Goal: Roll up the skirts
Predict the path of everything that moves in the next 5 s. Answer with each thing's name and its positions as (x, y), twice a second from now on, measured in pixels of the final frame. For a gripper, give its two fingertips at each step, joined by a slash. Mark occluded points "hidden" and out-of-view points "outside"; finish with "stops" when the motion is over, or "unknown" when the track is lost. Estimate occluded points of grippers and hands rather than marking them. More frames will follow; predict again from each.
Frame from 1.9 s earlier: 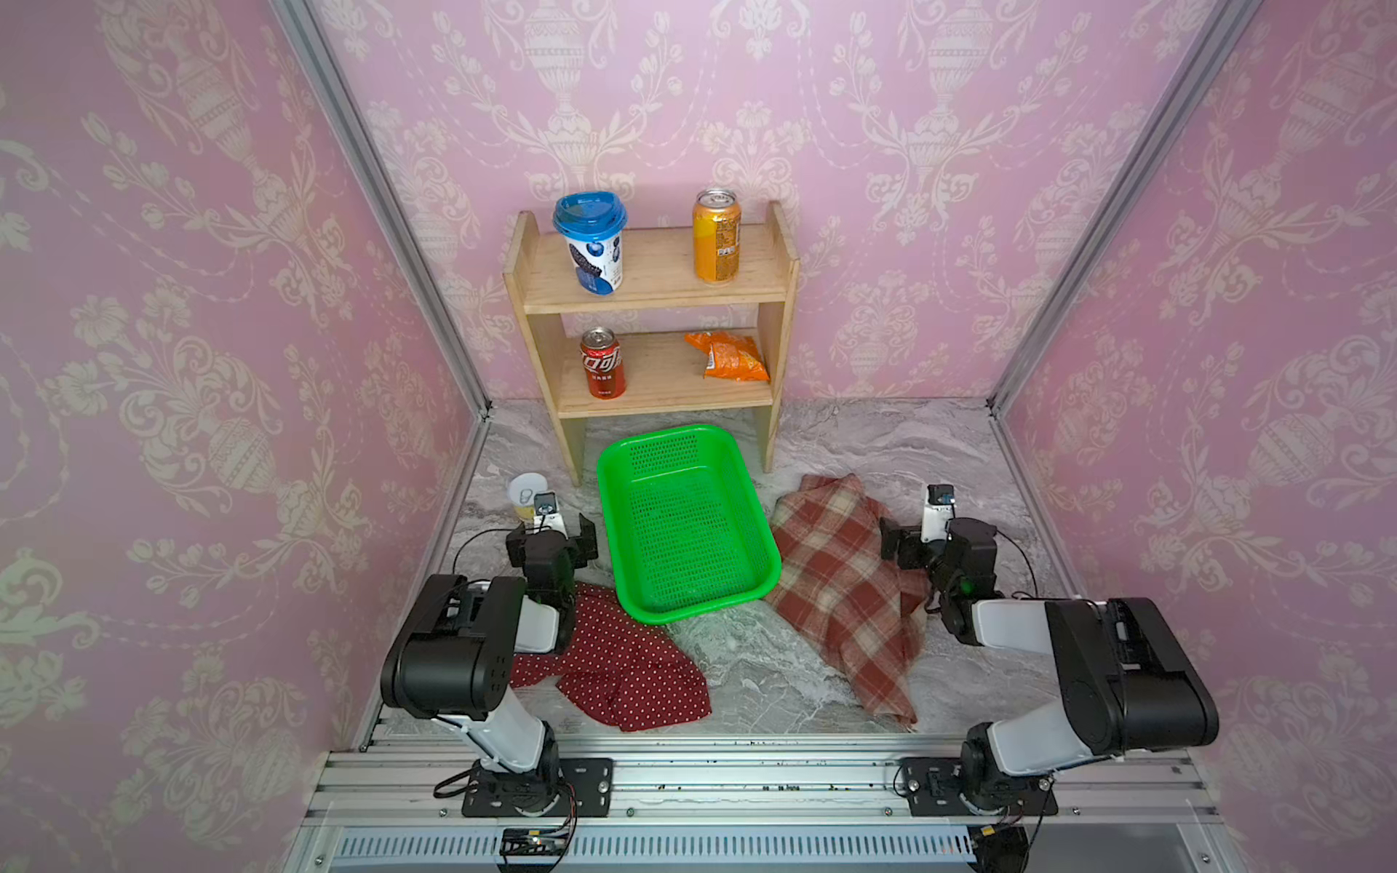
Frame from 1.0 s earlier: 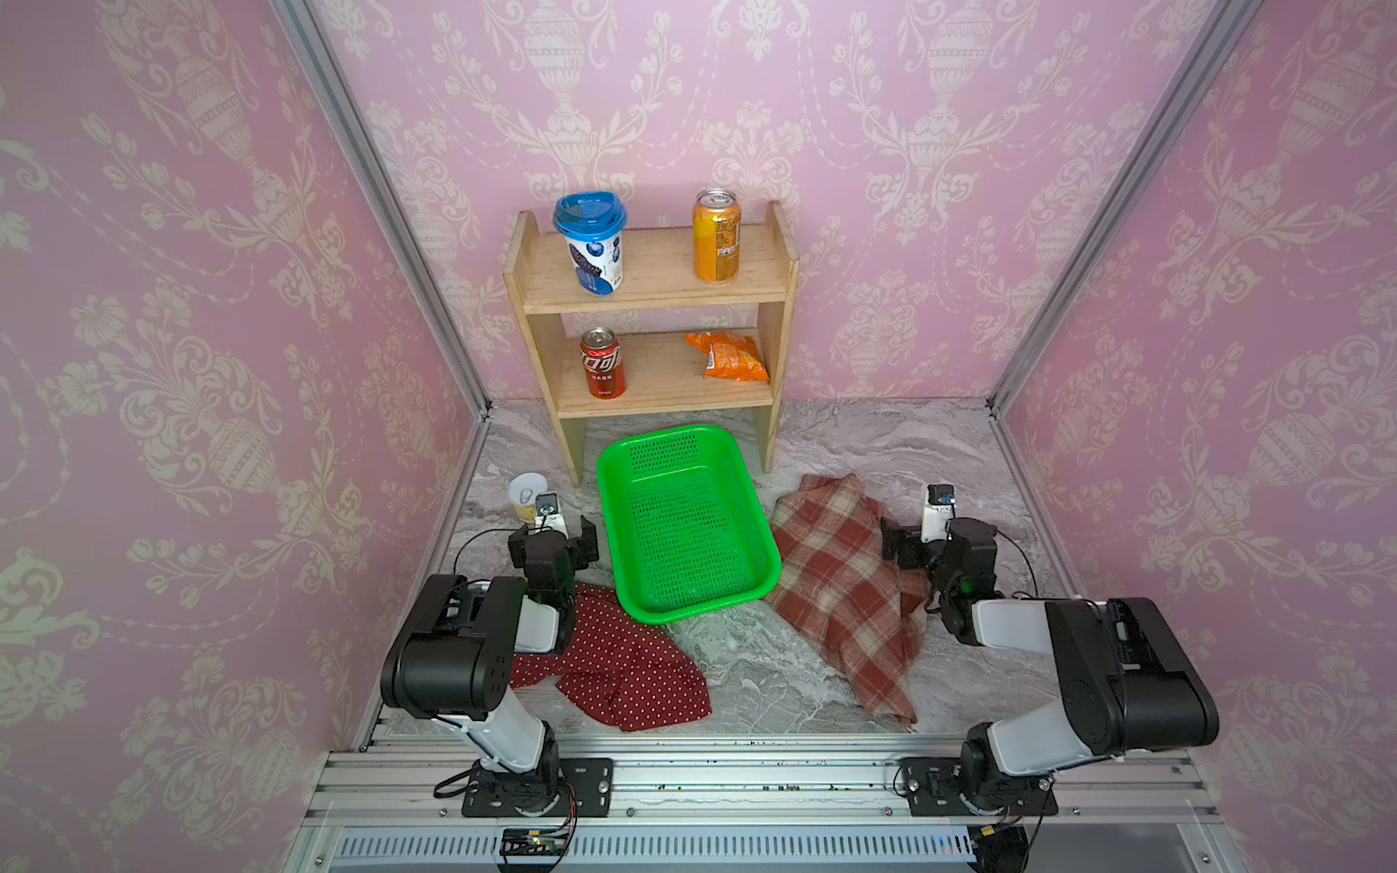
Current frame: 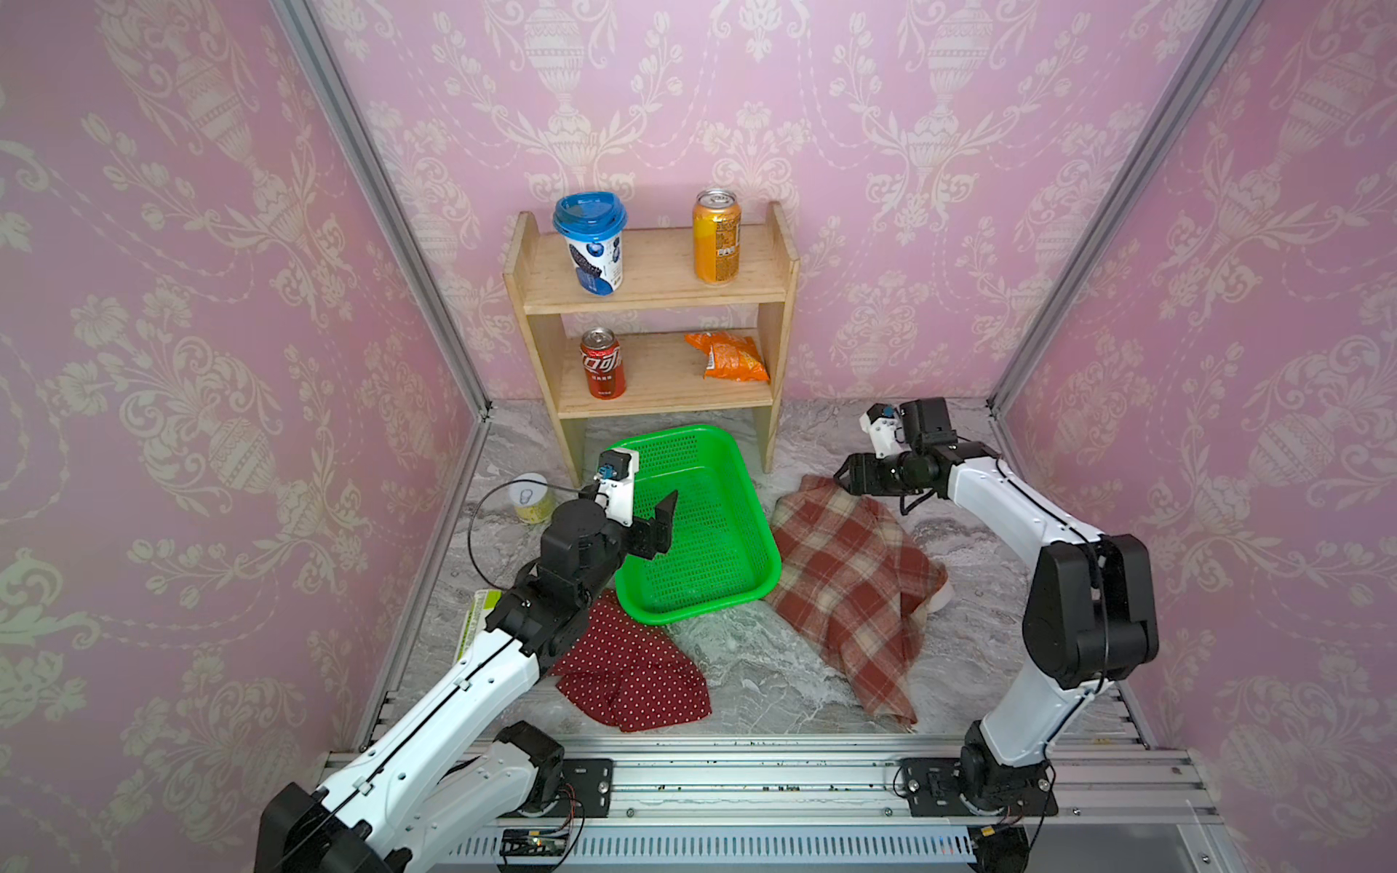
red plaid skirt: (853, 583) (853, 583) (853, 583) (853, 583) (859, 564) (871, 512) (888, 454) (878, 458) (882, 486) (887, 514) (890, 533)
robot's left gripper: (627, 481)/(676, 495) (647, 468)/(696, 483) (651, 468)/(699, 483) (650, 468)/(699, 483) (656, 477)/(704, 495) (777, 489)/(812, 541) (827, 525)/(851, 585) (879, 531)/(904, 594) (898, 546)/(925, 599) (859, 533)/(890, 587) (838, 545)/(869, 604)
robot's right gripper: (835, 478)/(863, 479) (824, 488)/(853, 486) (841, 482)/(864, 480) (837, 480)/(854, 478) (845, 477)/(846, 477) (918, 334)/(919, 334) (921, 357)/(922, 357) (949, 308)/(950, 308) (973, 321)/(974, 321) (974, 346)/(975, 347) (826, 410)/(827, 410)

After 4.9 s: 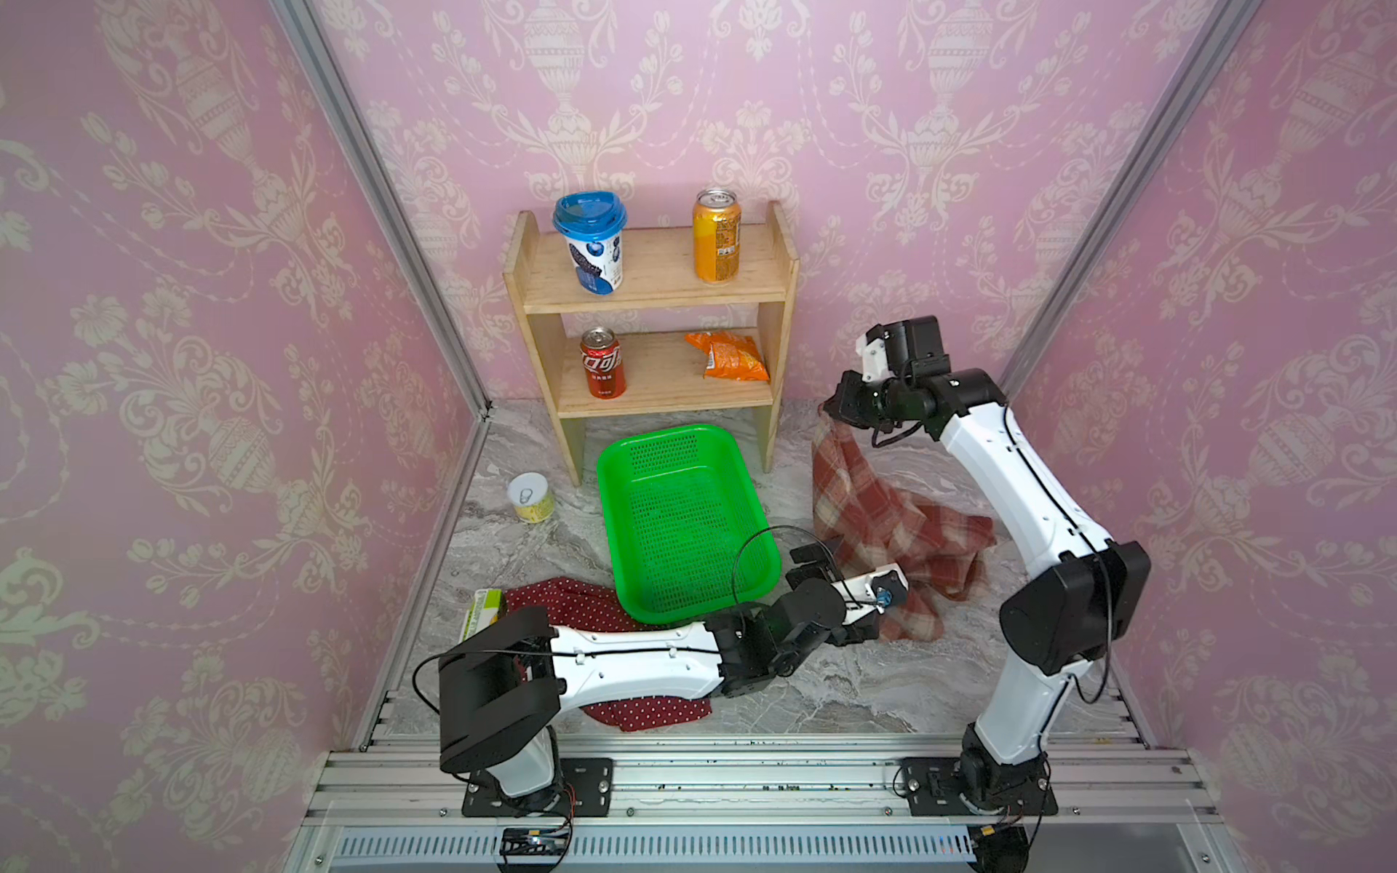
red plaid skirt: (891, 535) (889, 529) (888, 526) (890, 526) (899, 526) (914, 510) (908, 433) (917, 323) (888, 540) stops
robot's left gripper: (841, 539)/(873, 597) (865, 571)/(894, 625) (865, 593)/(904, 634) (862, 608)/(900, 637) (868, 615)/(870, 616) (832, 530)/(834, 532) (784, 391)/(785, 392) (819, 337)/(821, 339) (841, 651)/(842, 653) (823, 705)/(823, 707) (798, 548)/(800, 549)
robot's right gripper: (828, 404)/(829, 405) (877, 401)/(878, 402) (878, 407)/(879, 408) (893, 409)/(894, 410) (903, 408)/(903, 408) (1006, 366)/(1007, 367) (1031, 304)/(1032, 305) (1096, 240)/(1096, 241) (1008, 568)/(1008, 569) (1013, 631)/(1014, 632) (1030, 580)/(1030, 581)

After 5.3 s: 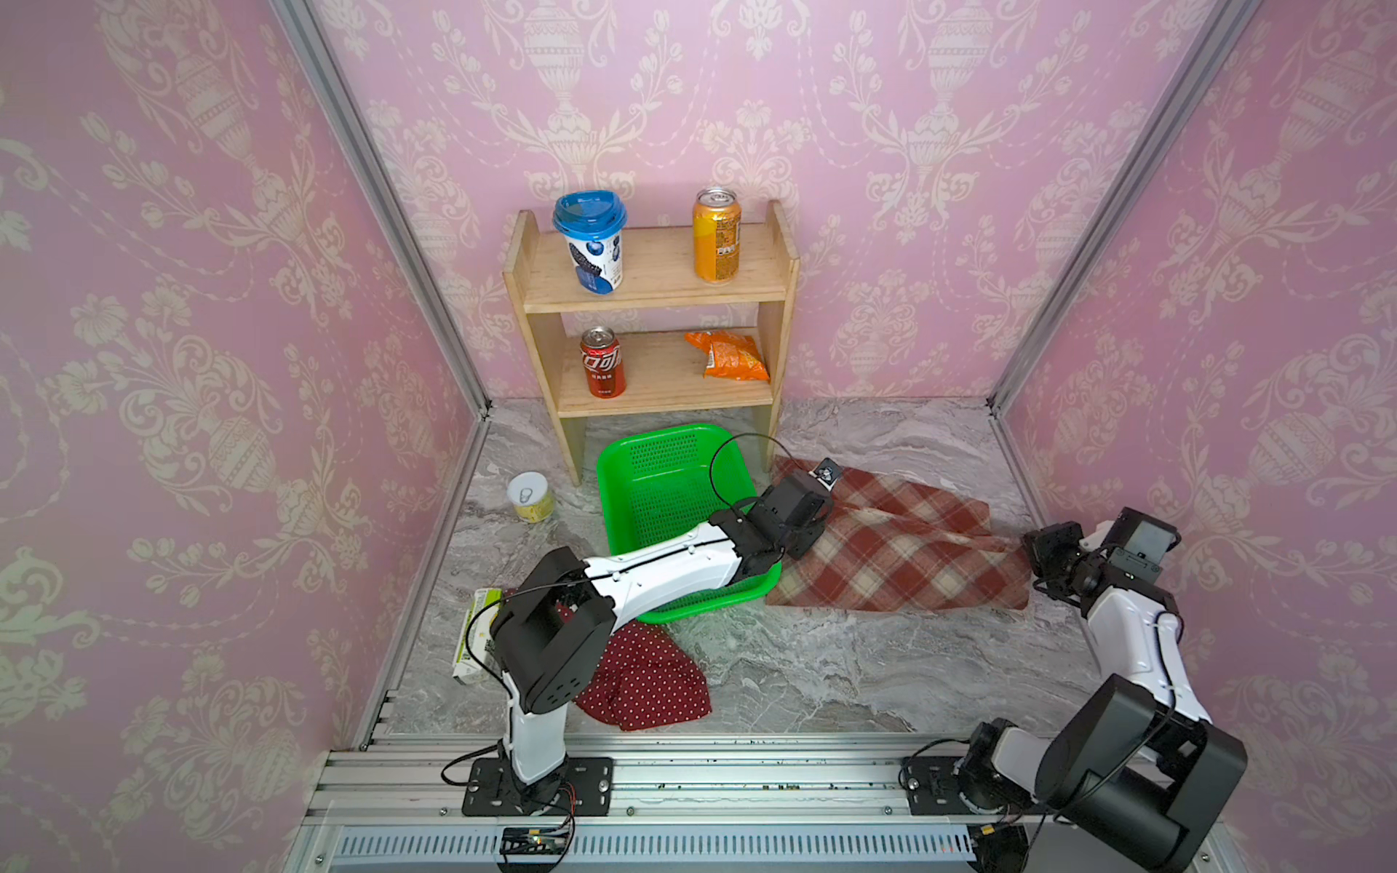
red plaid skirt: (891, 548) (889, 535) (882, 526) (878, 523) (876, 522) (880, 522) (904, 522) stops
robot's left gripper: (796, 507)/(798, 508) (789, 467)/(790, 468) (778, 445)/(801, 466) (768, 466)/(797, 485) (807, 545)/(838, 564) (812, 581)/(843, 600) (838, 535)/(867, 552) (845, 491)/(873, 509) (834, 507)/(851, 560) (903, 598)/(888, 649) (925, 607)/(906, 645)
robot's right gripper: (1026, 539)/(1027, 540) (1008, 512)/(1009, 513) (998, 477)/(1012, 512) (986, 499)/(1006, 532) (972, 521)/(986, 542) (980, 535)/(982, 538) (1003, 565)/(1005, 568) (958, 589)/(964, 599) (965, 552)/(983, 591) (991, 531)/(1003, 571) (1015, 499)/(1019, 541)

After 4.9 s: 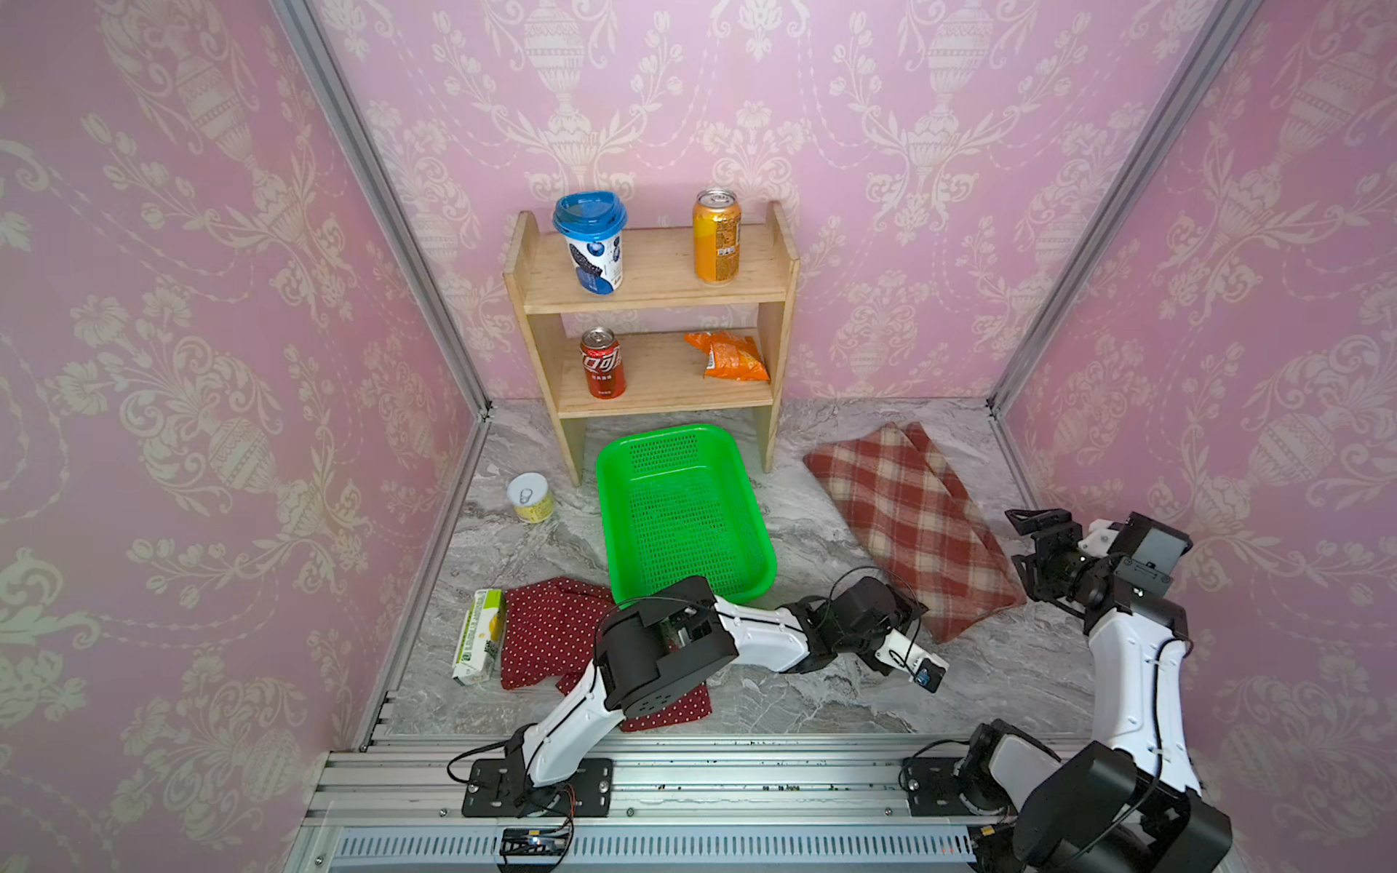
red plaid skirt: (912, 522) (912, 522) (912, 519) (894, 490) (884, 483) (877, 476) (875, 476) (875, 474) (869, 469) (865, 471) (860, 481)
robot's left gripper: (924, 607)/(905, 646) (944, 600)/(927, 637) (945, 616)/(941, 624) (903, 546)/(906, 553) (867, 542)/(872, 545) (846, 526)/(851, 527) (845, 526)/(850, 527) (845, 524)/(850, 525) (842, 521)/(848, 522) (817, 526)/(846, 538) (856, 543)/(881, 597)
robot's right gripper: (1009, 512)/(1014, 554) (1017, 489)/(1019, 531) (1009, 485)/(1012, 526) (1007, 492)/(1012, 532) (959, 523)/(967, 562) (905, 557)/(919, 593) (903, 553)/(914, 588) (901, 529)/(909, 557) (895, 518)/(903, 538) (898, 528)/(900, 532) (902, 538)/(904, 542)

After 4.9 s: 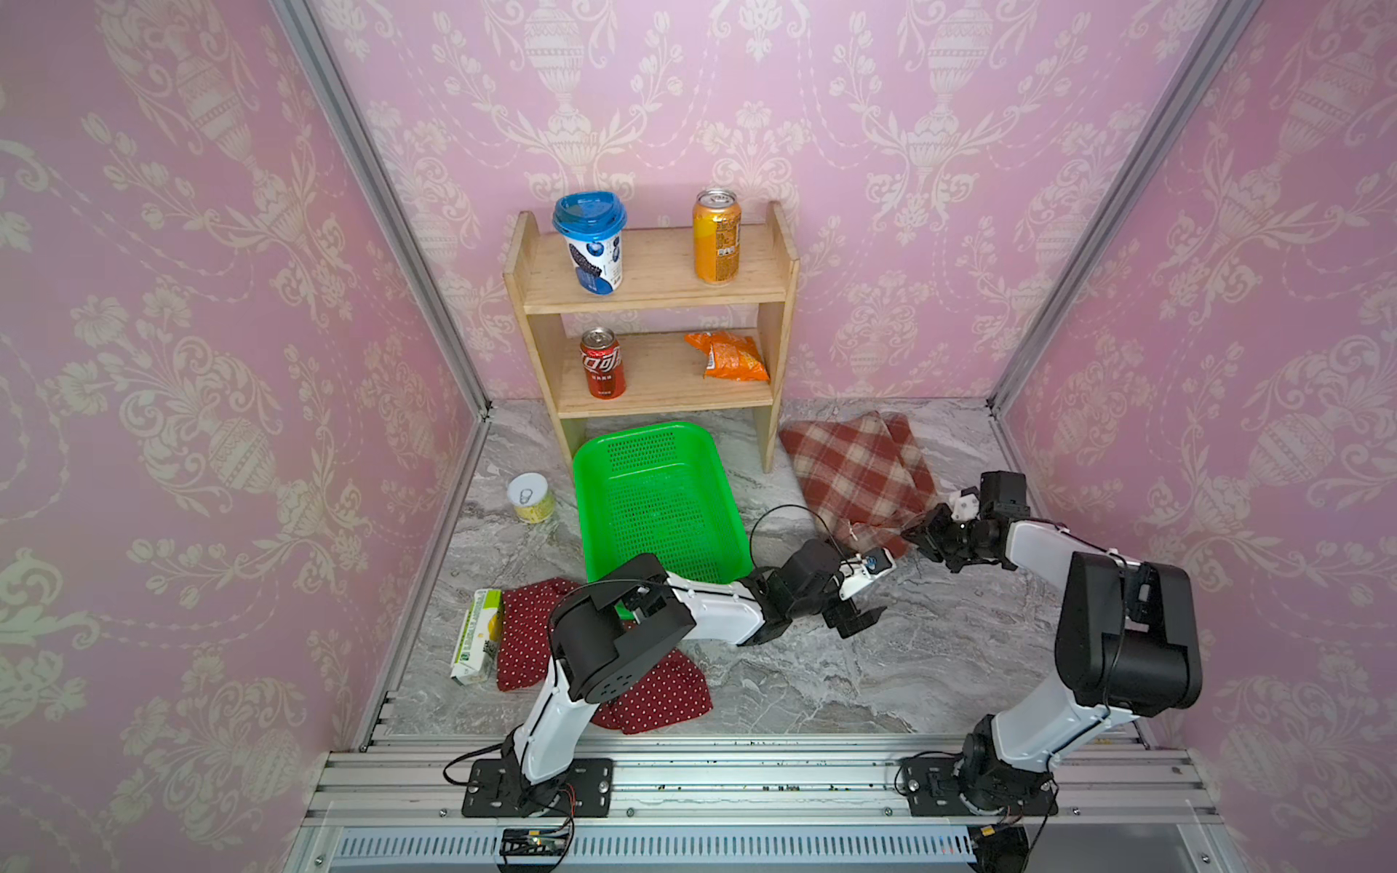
robot's left gripper: (855, 553)/(882, 605) (876, 539)/(890, 594) (889, 559)/(891, 567) (882, 547)/(883, 550) (875, 541)/(877, 543) (868, 533)/(871, 535) (854, 528)/(868, 532) (836, 535)/(866, 569) (873, 547)/(888, 603) (885, 551)/(899, 603) (894, 563)/(896, 573)
robot's right gripper: (902, 534)/(905, 538) (911, 539)/(914, 543) (913, 543)/(916, 546) (919, 539)/(935, 568) (908, 544)/(923, 573) (891, 525)/(904, 552) (885, 529)/(885, 530) (890, 530)/(892, 532) (902, 545)/(903, 547) (908, 550)/(909, 552) (909, 554)/(910, 556)

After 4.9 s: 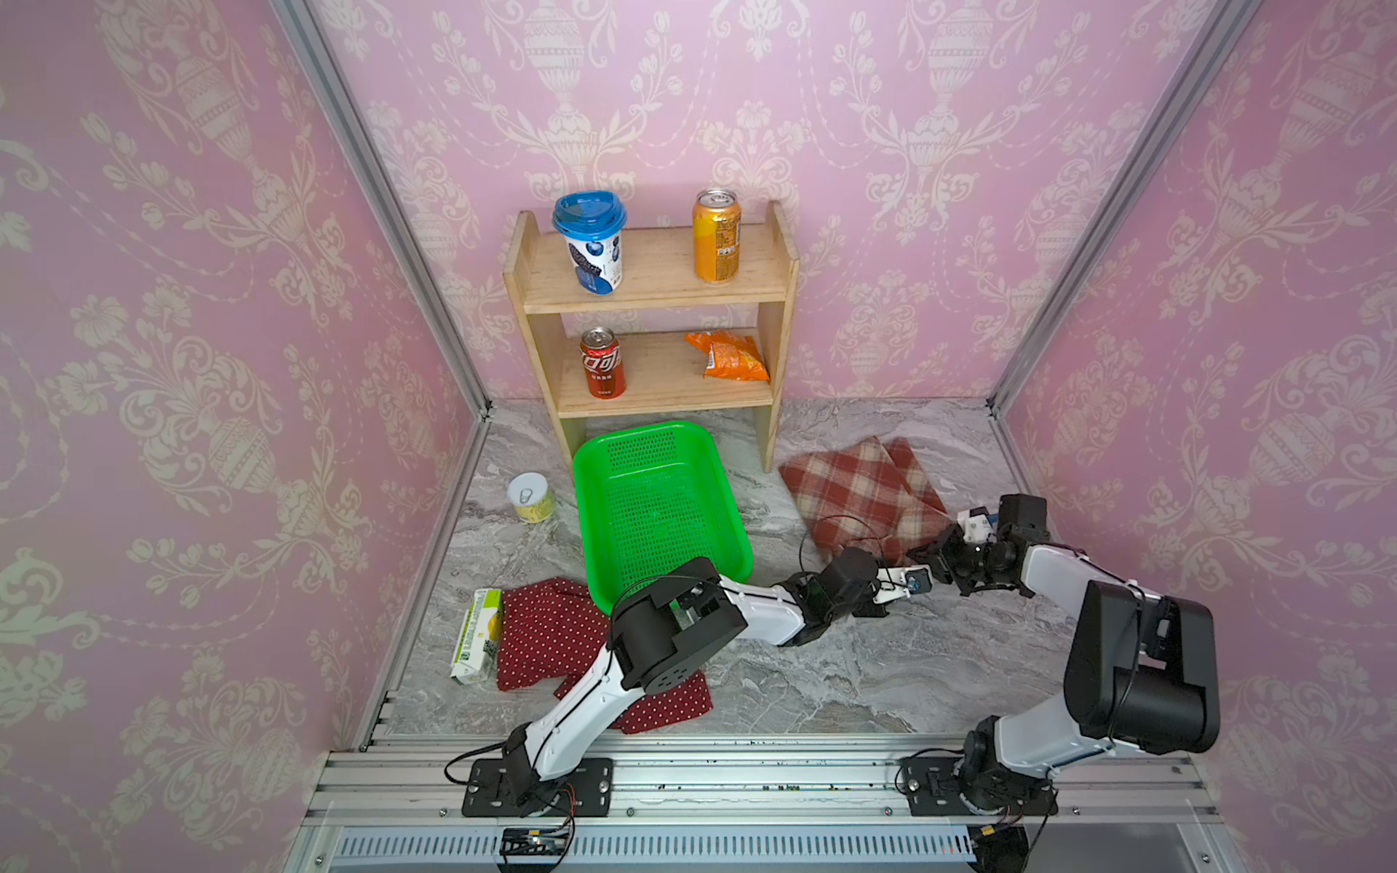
robot's left gripper: (893, 561)/(897, 575) (893, 532)/(896, 537) (874, 521)/(878, 522) (856, 517)/(859, 518) (845, 515)/(856, 518) (834, 517)/(867, 550) (887, 547)/(902, 605) (911, 558)/(922, 617) (898, 552)/(907, 588) (891, 560)/(893, 566) (875, 511)/(879, 514)
robot's right gripper: (908, 554)/(909, 557) (906, 533)/(921, 563) (903, 537)/(919, 573) (892, 514)/(908, 547) (883, 516)/(890, 527) (887, 532)/(890, 535) (900, 546)/(903, 550) (905, 545)/(907, 549) (912, 550)/(914, 554) (913, 542)/(927, 571) (922, 538)/(936, 569)

